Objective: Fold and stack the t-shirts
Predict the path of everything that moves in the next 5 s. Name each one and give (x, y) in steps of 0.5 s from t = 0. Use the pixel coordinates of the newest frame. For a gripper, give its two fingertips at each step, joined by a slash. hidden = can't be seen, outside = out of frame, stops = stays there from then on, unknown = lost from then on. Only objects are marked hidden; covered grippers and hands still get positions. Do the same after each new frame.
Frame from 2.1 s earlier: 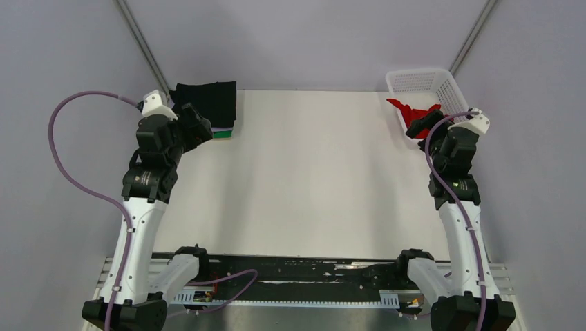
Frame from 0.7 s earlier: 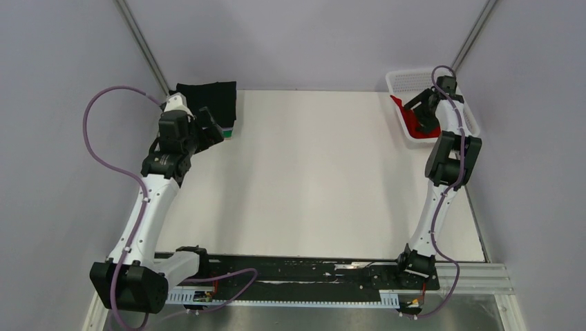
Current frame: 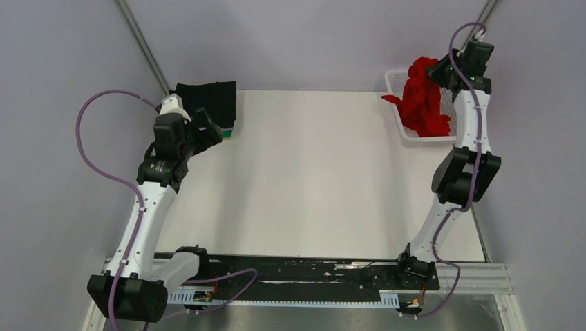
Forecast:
red t-shirt: (421, 103) (383, 93) (335, 186) (329, 198) (331, 197) (325, 180) (317, 163) (317, 162) (318, 162) (312, 160) (304, 155)
robot's left gripper: (194, 140)/(219, 129) (198, 143)/(221, 131) (195, 155)/(218, 140) (250, 184)/(273, 181) (282, 224)/(298, 227) (280, 184)/(280, 184) (243, 147)/(267, 147) (235, 197)/(257, 194) (257, 192)/(257, 192) (252, 184)/(252, 184) (230, 117)/(230, 117)
robot's right gripper: (427, 72)/(429, 73) (350, 42)/(351, 41) (349, 138)/(369, 143) (374, 150)/(399, 162) (368, 160)/(392, 171) (368, 161)/(392, 172) (367, 163)/(391, 174) (367, 165)/(391, 176) (365, 169)/(386, 179) (362, 179)/(363, 179) (380, 123)/(380, 123)

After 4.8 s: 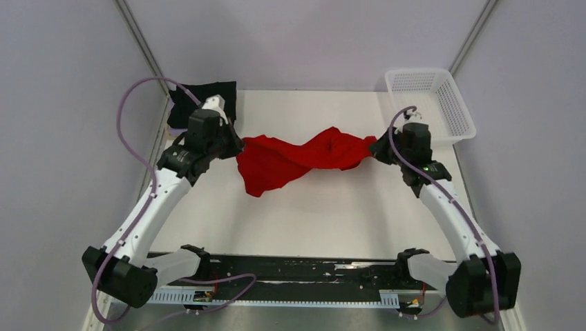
red t-shirt: (301, 157) (308, 149) (259, 194) (300, 190) (299, 192) (298, 190) (298, 188) (301, 171) stops
robot's left gripper: (244, 144)/(244, 144) (173, 82)/(173, 82) (103, 84)/(103, 84) (218, 68)/(219, 68) (244, 110)/(267, 111) (241, 154)/(265, 151) (253, 157)/(274, 151) (257, 138)/(277, 132) (254, 142)/(275, 139) (236, 201)/(262, 198) (232, 244)/(251, 241)
robot's right gripper: (369, 147)/(370, 147) (405, 113)/(405, 112) (427, 150)/(427, 150) (399, 115)/(399, 115) (368, 127)/(391, 139) (356, 157)/(378, 168) (355, 165)/(375, 177) (364, 148)/(383, 162) (364, 143)/(385, 155) (367, 162)/(389, 176) (380, 167)/(400, 184)

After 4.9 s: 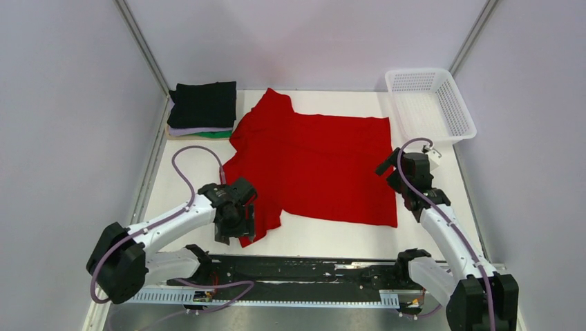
red t-shirt: (301, 167) (301, 167) (301, 167) (301, 168) (301, 170) (301, 170) (304, 167) (306, 162) (307, 154) (308, 150) (308, 149)
robot's left gripper: (230, 242)/(251, 240) (242, 243)/(249, 242) (247, 242)/(247, 242) (247, 247)/(247, 247) (248, 252)/(248, 252) (247, 252)/(247, 252) (259, 228)/(259, 228) (265, 184)/(265, 184) (259, 155)/(259, 155) (260, 138)/(260, 138) (244, 127)/(266, 124)
robot's right gripper: (379, 167)/(400, 184) (382, 171)/(402, 189) (386, 201)/(399, 218) (387, 210)/(396, 223) (388, 212)/(396, 224) (385, 222)/(392, 232) (389, 215)/(389, 216) (387, 195)/(388, 196) (387, 177)/(388, 178) (388, 170)/(389, 170) (381, 150)/(399, 167)

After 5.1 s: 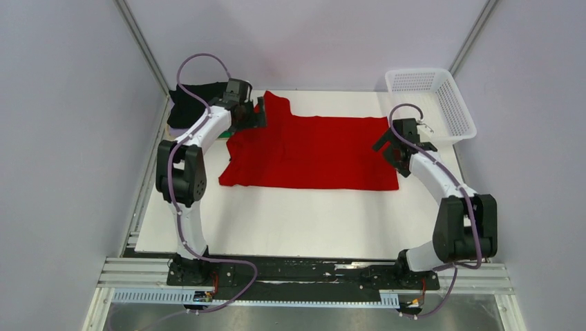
red t-shirt: (308, 149) (308, 149) (304, 166) (300, 193) stops
robot's left gripper: (244, 130)/(266, 126) (259, 164)/(279, 157) (254, 188)/(275, 181) (247, 214)/(269, 206) (247, 206)/(269, 199) (242, 145)/(265, 138) (243, 130)/(260, 128) (250, 132)/(259, 131) (259, 134)/(259, 134) (262, 136)/(262, 136) (259, 144)/(259, 144)
robot's right gripper: (377, 151)/(397, 168) (345, 166)/(367, 177) (346, 188)/(368, 200) (344, 209)/(367, 223) (347, 214)/(370, 229) (354, 177)/(377, 190) (357, 176)/(381, 188) (357, 177)/(380, 189) (362, 154)/(385, 166) (366, 146)/(383, 152) (370, 154)/(383, 157)

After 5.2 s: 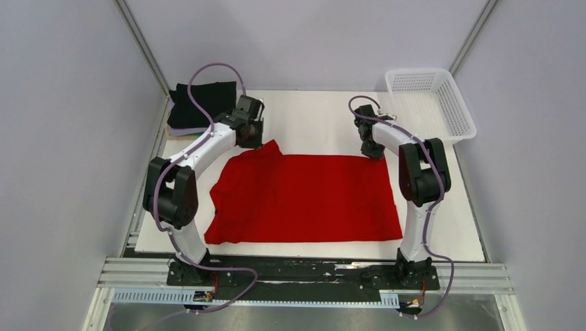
red t-shirt: (300, 197) (301, 198) (302, 205) (303, 210) (303, 211) (303, 211) (303, 211) (303, 211) (303, 211) (303, 210) (312, 194)
robot's left gripper: (258, 147)/(258, 147) (257, 154)/(257, 154) (253, 170)/(253, 170) (244, 193)/(244, 193) (240, 219)/(254, 218) (250, 200)/(274, 198) (261, 206)/(284, 205) (267, 215)/(290, 218) (276, 225)/(298, 236) (253, 207)/(277, 203) (268, 177)/(286, 164)
robot's right gripper: (375, 157)/(379, 159) (378, 159)/(379, 159) (378, 174)/(379, 174) (383, 189)/(384, 189) (379, 202)/(391, 206) (375, 185)/(401, 200) (374, 186)/(400, 200) (375, 188)/(400, 202) (372, 188)/(398, 201) (354, 184)/(378, 195) (343, 192)/(366, 200)

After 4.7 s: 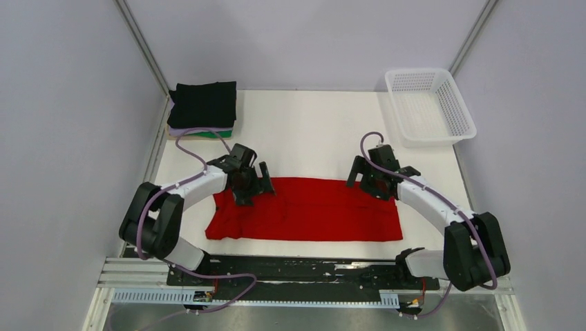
red t-shirt: (303, 209) (320, 180) (311, 171) (312, 171) (312, 171) (312, 171) (312, 171) (312, 171) (310, 174) (310, 160) (310, 150)
robot's left gripper: (253, 203)/(275, 194) (285, 140)/(301, 127) (317, 113)/(328, 103) (319, 112)/(332, 103) (290, 149)/(312, 149) (271, 234)/(290, 235) (277, 242)/(288, 242) (282, 242)/(282, 242) (282, 239)/(282, 239) (288, 195)/(288, 195) (286, 163)/(286, 163)
robot's right gripper: (347, 185)/(372, 194) (338, 195)/(360, 203) (296, 217)/(317, 214) (303, 204)/(326, 201) (328, 216)/(353, 218) (331, 230)/(348, 234) (336, 237)/(345, 239) (341, 241)/(342, 241) (336, 241)/(337, 241) (333, 201)/(333, 202) (337, 167)/(337, 168)

